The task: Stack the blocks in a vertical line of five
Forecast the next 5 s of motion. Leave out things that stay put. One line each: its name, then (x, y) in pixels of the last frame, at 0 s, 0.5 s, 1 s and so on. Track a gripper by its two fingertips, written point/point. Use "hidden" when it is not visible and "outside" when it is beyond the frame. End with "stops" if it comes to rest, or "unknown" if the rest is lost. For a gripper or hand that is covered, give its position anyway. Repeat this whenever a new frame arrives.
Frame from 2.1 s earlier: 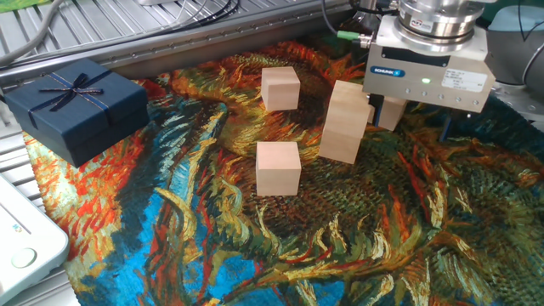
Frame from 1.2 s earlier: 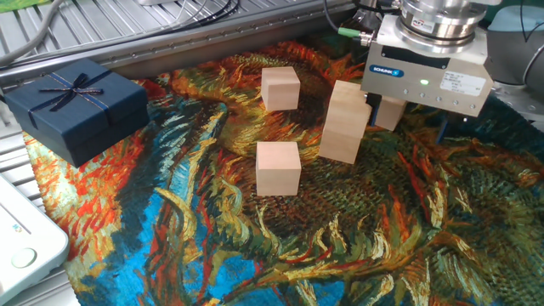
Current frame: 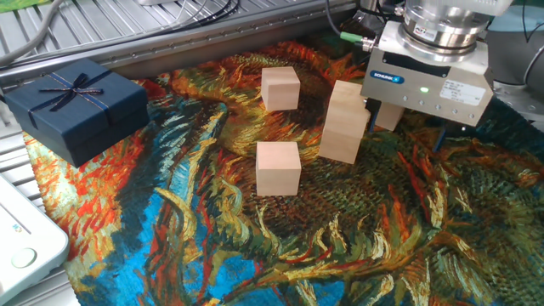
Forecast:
robot gripper: (371, 131)/(436, 152) (380, 127)/(448, 146) (391, 109)/(459, 126) (386, 88)/(449, 101) (370, 71)/(425, 81) (352, 68)/(398, 76) (336, 66)/(383, 76) (325, 64)/(378, 78) (326, 63)/(377, 78) (326, 62)/(374, 78) (332, 59)/(379, 76)

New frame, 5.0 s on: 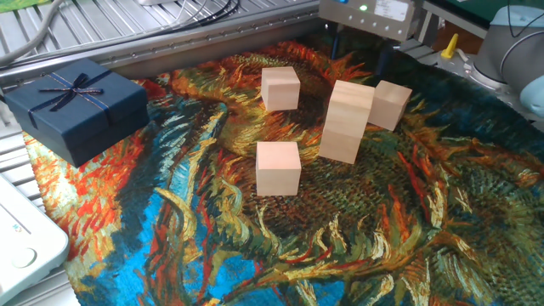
robot gripper: (332, 59)/(379, 76) (347, 53)/(396, 70) (349, 54)/(399, 72) (352, 57)/(401, 74) (354, 59)/(404, 76) (367, 63)/(416, 81) (366, 72)/(416, 92) (361, 76)/(410, 95) (363, 86)/(411, 105) (361, 88)/(410, 109) (357, 94)/(405, 114)

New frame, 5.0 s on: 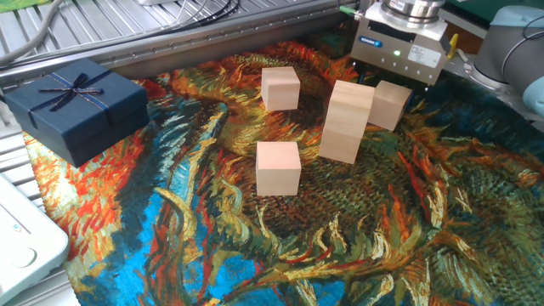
robot gripper: (357, 94)/(405, 114) (357, 98)/(406, 118) (360, 100)/(408, 119) (361, 100)/(410, 120) (363, 101)/(412, 120) (359, 101)/(406, 119) (356, 101)/(404, 118) (355, 101)/(403, 118) (355, 102)/(402, 118) (358, 102)/(401, 117) (364, 104)/(400, 116)

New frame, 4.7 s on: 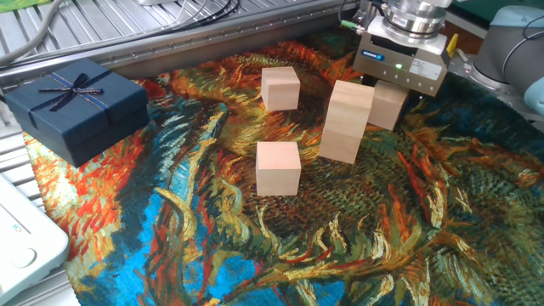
wooden cube block: (387, 105) (386, 105) (386, 105) (387, 101) (389, 84) (387, 64) (377, 42) (371, 29) (372, 28) stops
robot gripper: (359, 103)/(401, 117) (368, 105)/(400, 116) (369, 105)/(401, 116) (369, 102)/(401, 112) (371, 85)/(404, 95) (368, 66)/(403, 75) (356, 45)/(396, 53) (350, 32)/(391, 40) (351, 31)/(392, 38) stops

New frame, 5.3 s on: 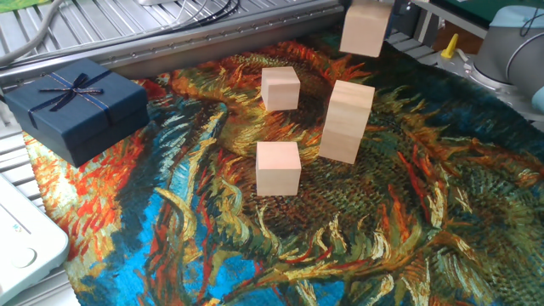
wooden cube block: (366, 28) (361, 53) (362, 54) (361, 51) (358, 58) (356, 64) (355, 67) (356, 71) stops
robot gripper: (344, 30)/(387, 38) (337, 54)/(385, 65) (337, 55)/(386, 66) (337, 53)/(383, 65) (331, 63)/(381, 69) (328, 69)/(379, 72) (329, 72)/(378, 77) (330, 74)/(378, 80) (331, 75)/(379, 82) stops

